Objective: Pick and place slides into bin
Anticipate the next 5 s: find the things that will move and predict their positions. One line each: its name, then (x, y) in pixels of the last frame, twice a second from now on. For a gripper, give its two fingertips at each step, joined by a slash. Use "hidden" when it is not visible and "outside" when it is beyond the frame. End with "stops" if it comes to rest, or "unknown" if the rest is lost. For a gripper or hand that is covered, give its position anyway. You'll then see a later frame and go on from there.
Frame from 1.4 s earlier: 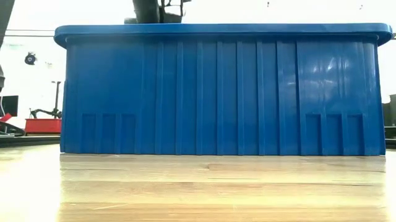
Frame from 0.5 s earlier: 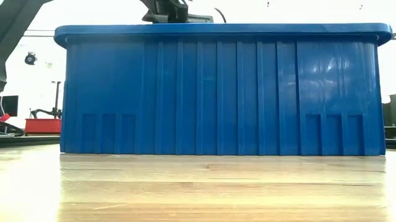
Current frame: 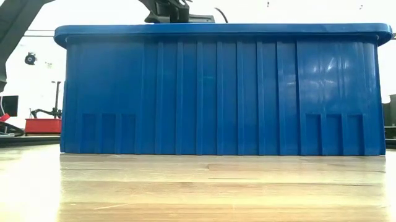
left gripper: (176, 113)/(192, 113) (174, 101)/(192, 101) (171, 89)/(192, 89) (168, 77)/(192, 77) outside outside outside (98, 3)/(79, 37) (96, 18)/(78, 57) (99, 20)/(80, 61) (100, 24)/(84, 65)

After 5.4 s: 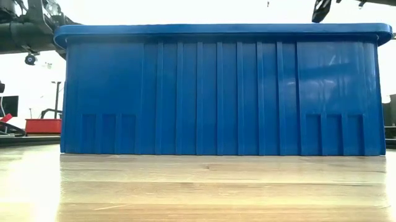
left gripper: (99, 28)/(84, 67) (98, 28)/(82, 69) (98, 30)/(83, 70) (98, 33)/(85, 69) (97, 35)/(87, 67) stops
right gripper: (314, 21)/(318, 22) (315, 5)/(323, 11) (315, 18)/(337, 47) (317, 18)/(343, 55) (316, 19)/(343, 55) stops

